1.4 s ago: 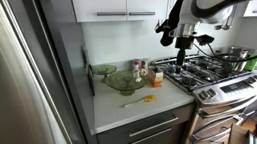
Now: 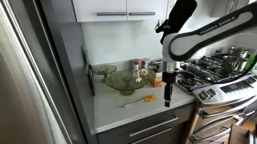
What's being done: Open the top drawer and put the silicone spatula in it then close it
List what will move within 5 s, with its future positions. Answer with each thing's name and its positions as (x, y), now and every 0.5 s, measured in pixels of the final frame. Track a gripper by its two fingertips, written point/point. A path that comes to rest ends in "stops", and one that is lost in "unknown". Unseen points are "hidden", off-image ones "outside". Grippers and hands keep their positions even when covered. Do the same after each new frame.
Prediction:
dark gray utensil drawer: (147, 125) (147, 125) (147, 125) (147, 125) (147, 125) (147, 125) (147, 125) (147, 125) (148, 127) (150, 129) (151, 131)
gripper: (169, 101)/(168, 107) (172, 105)/(167, 112) (170, 106)/(166, 114) (165, 121)/(160, 128) (159, 122)/(155, 132) (158, 125)/(157, 137) (157, 125)/(159, 137) (157, 124)/(158, 136) (158, 125)/(160, 138) (163, 132)/outside (166, 126)/(169, 139)

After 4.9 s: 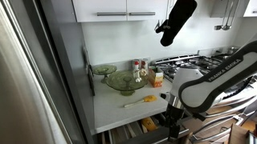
dark gray utensil drawer: (151, 131) (152, 132) (154, 133) (155, 134) (156, 134) (158, 136) (161, 137) stops
gripper: (166, 128)/(170, 141) (167, 119)/(164, 129) (167, 120)/(160, 127) (169, 124)/(162, 131) (176, 132)/(168, 139) (180, 139)/outside (175, 130)/(168, 139) (170, 114)/(168, 126) (170, 114)/(168, 125) (162, 105)/(163, 116) (159, 101)/(162, 111)

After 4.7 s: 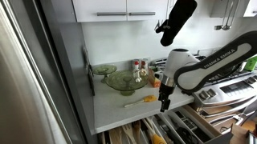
yellow silicone spatula: (141, 101) (141, 101) (141, 101) (141, 101) (141, 101) (141, 101) (145, 103) (148, 105) (153, 109) (156, 113) (159, 118)
gripper: (160, 101)/(162, 112) (159, 100)/(161, 111) (151, 95)/(152, 105) (146, 95)/(147, 104) (145, 95)/(146, 104) (143, 97)/(144, 103) (142, 99)/(143, 102) (147, 102)/(147, 104) (155, 109)/(155, 111) (155, 110)/(156, 112) (161, 120)/(161, 122)

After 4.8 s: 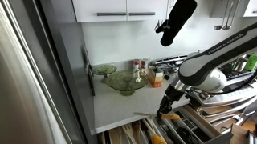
yellow silicone spatula: (158, 116) (162, 121) (166, 127) (164, 128) (157, 127) (156, 129) stops
gripper: (158, 115)/(158, 117) (164, 125)/(164, 127) (168, 130)/(167, 132) (165, 126)/(163, 127) (156, 125)/(154, 125) (157, 123)/(150, 125) (161, 118)/(151, 121) (168, 117)/(161, 125) (171, 112)/(169, 124) (175, 117)/(180, 131) (175, 126)/(183, 141)

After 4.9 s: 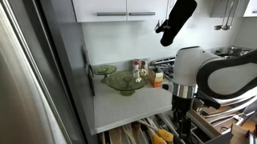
gripper: (175, 122)/(181, 137) outside outside outside (164, 142)/outside (162, 138)/outside (162, 129)/outside (160, 130)/outside (157, 131)/outside outside outside

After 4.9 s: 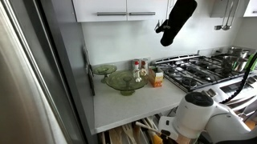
yellow silicone spatula: (155, 130) (153, 127) (154, 125) (153, 122) (152, 121) (150, 122) stops
dark gray utensil drawer: (161, 138) (160, 137) (158, 136) stops
gripper: outside (163, 139)/outside (162, 131)/outside (159, 123)/(166, 141) (154, 118)/(159, 134) (154, 121)/(159, 138) (158, 125)/outside outside outside (164, 142)/outside (163, 141)/outside

